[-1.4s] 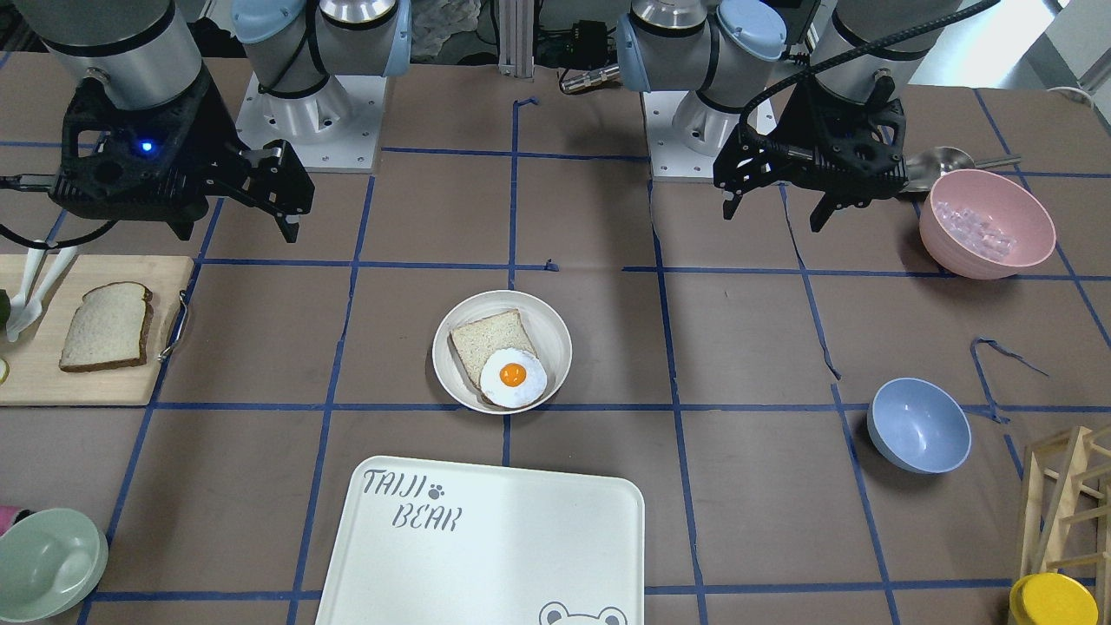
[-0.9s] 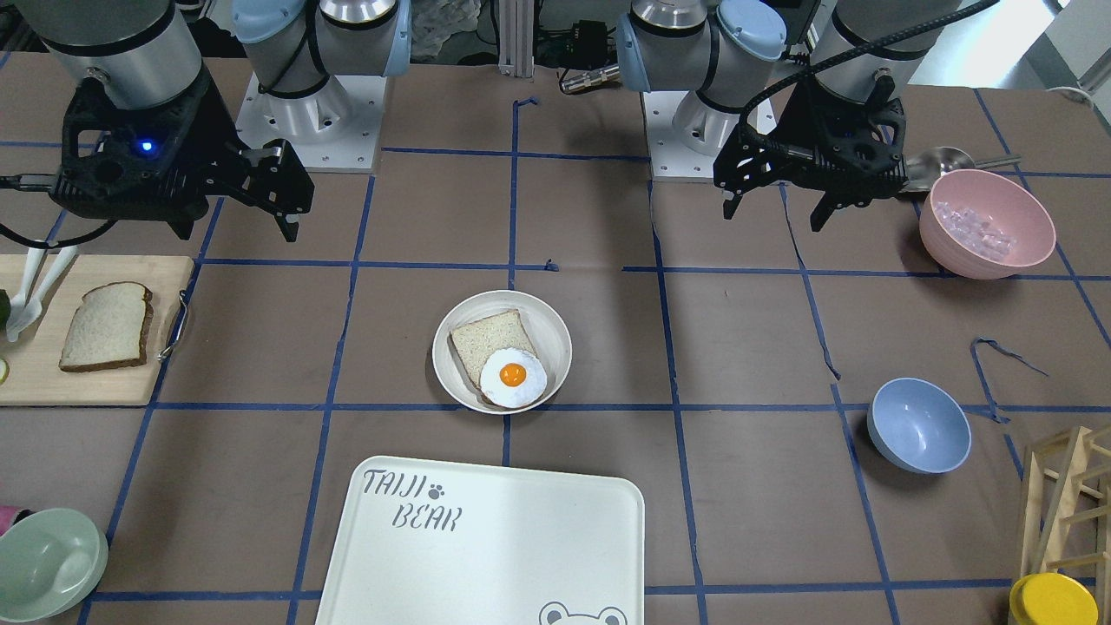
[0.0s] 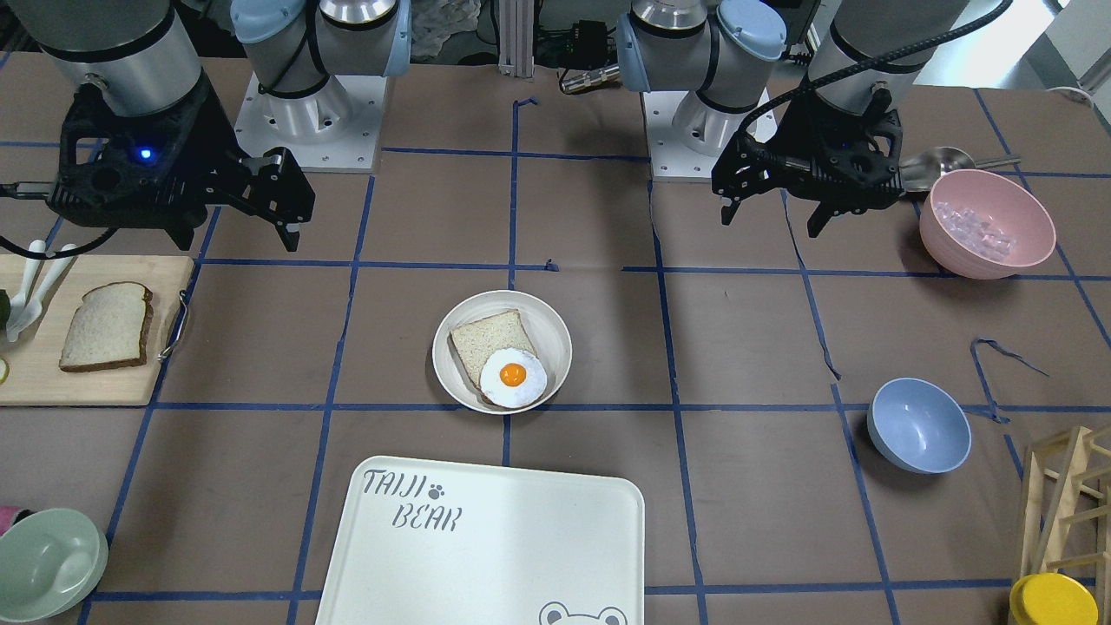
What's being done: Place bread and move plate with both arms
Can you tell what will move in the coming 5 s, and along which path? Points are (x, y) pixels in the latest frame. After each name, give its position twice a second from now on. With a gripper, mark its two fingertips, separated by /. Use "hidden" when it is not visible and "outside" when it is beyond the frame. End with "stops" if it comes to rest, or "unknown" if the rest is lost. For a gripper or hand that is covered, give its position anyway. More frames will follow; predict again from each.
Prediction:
dark-crusted bread slice: (106, 326) (106, 326) (106, 326) (106, 326) (106, 326) (106, 326) (106, 326) (106, 326) (106, 326) (95, 337) (78, 352)
robot's right gripper: (290, 246)/(191, 244) (288, 250)/(189, 247) (291, 243)/(194, 240) (249, 271)/(159, 264) (180, 301)/(101, 300) (157, 314)/(101, 317) (162, 304)/(120, 307) (160, 308)/(124, 312) (157, 315)/(122, 318) (138, 314)/(133, 314) (124, 314)/(120, 314)

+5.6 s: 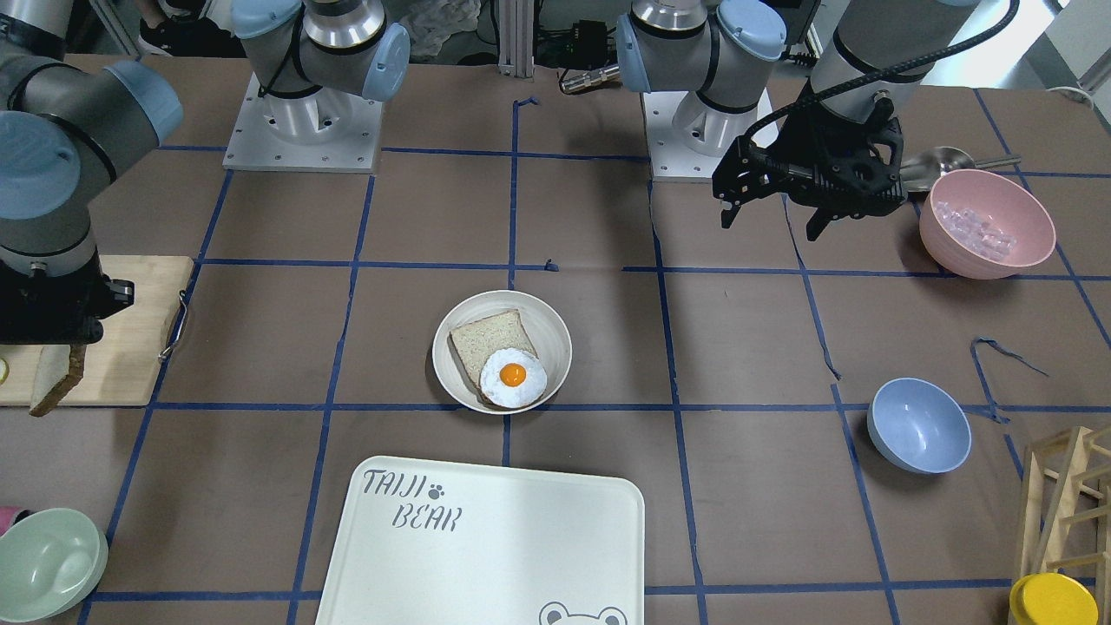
dark-crusted bread slice: (57, 371) (195, 363) (332, 355) (455, 347) (475, 347) (486, 351) (494, 356) stops
robot's left gripper: (808, 237)/(731, 225) (809, 235)/(731, 224) (811, 233)/(733, 222) (813, 233)/(735, 222) (812, 233)/(734, 222) (813, 234)/(735, 223) (811, 235)/(734, 224) (805, 245)/(730, 234) (803, 249)/(729, 240) (788, 264)/(718, 255) (751, 295)/(686, 298)
robot's right gripper: (79, 327)/(77, 327) (171, 372)/(169, 372) (381, 345)/(379, 345) (484, 310)/(482, 310) (502, 309)/(500, 309) (508, 319)/(506, 319) (550, 319)/(509, 317) (459, 288)/(382, 288) (386, 249)/(298, 249) (322, 246)/(228, 247) (297, 239)/(198, 239)

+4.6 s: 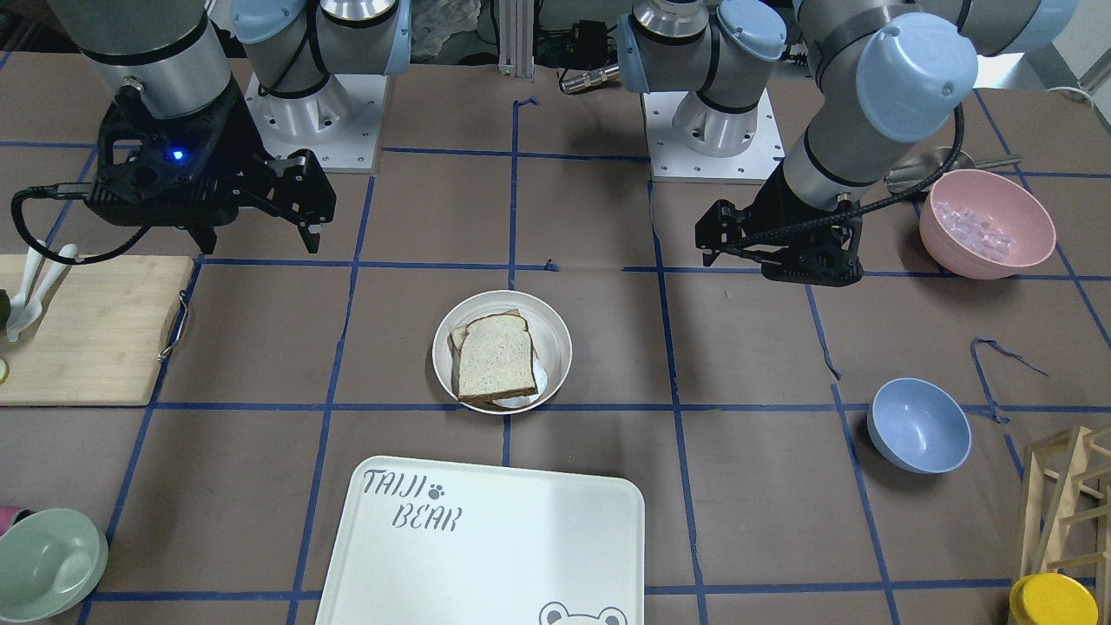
dark-crusted bread slice: (497, 358) (497, 358) (497, 358) (497, 358) (497, 358) (495, 359) (495, 364) (511, 378) (518, 413) (516, 458) (502, 509)
round white plate: (502, 351) (502, 351) (502, 351) (502, 351) (502, 351) (500, 352) (502, 359) (525, 369) (536, 405) (537, 449) (524, 501)
pale bread slice: (495, 349) (495, 349) (495, 349) (495, 349) (495, 349) (493, 351) (495, 357) (517, 366) (527, 401) (526, 445) (514, 495)
fried egg: (512, 377) (512, 377) (512, 377) (512, 377) (512, 377) (511, 379) (514, 385) (536, 398) (544, 437) (542, 485) (529, 537)
robot's left gripper: (782, 269)/(712, 261) (741, 302)/(679, 309) (683, 328)/(624, 342) (626, 338)/(575, 350) (591, 341)/(550, 351) (572, 339)/(544, 347) (559, 344)/(554, 345) (588, 350)/(585, 350) (611, 375)/(609, 375) (617, 457)/(614, 457) (602, 521)/(599, 521)
robot's right gripper: (313, 246)/(217, 246) (296, 236)/(197, 235) (288, 231)/(186, 229) stops

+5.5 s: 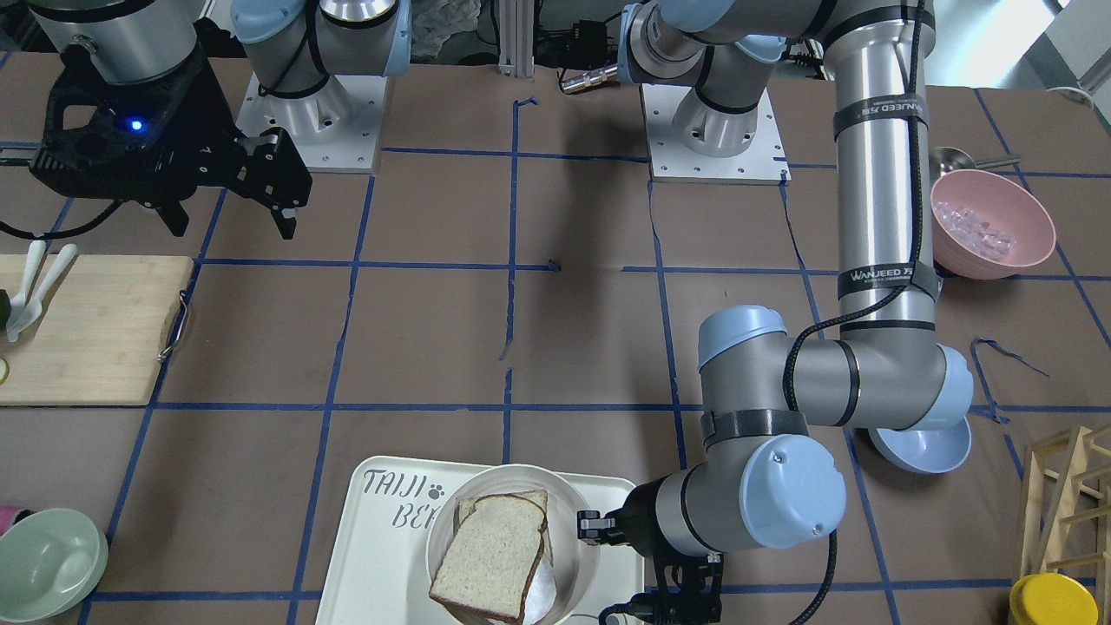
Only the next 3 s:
dark-crusted bread slice: (490, 557) (503, 582) stops
robot's left gripper: (592, 550)/(589, 550) (600, 554)/(580, 553) (697, 550)/(624, 550) (821, 454)/(735, 460) (849, 315)/(765, 328) (836, 261)/(757, 279) (814, 228)/(736, 238)

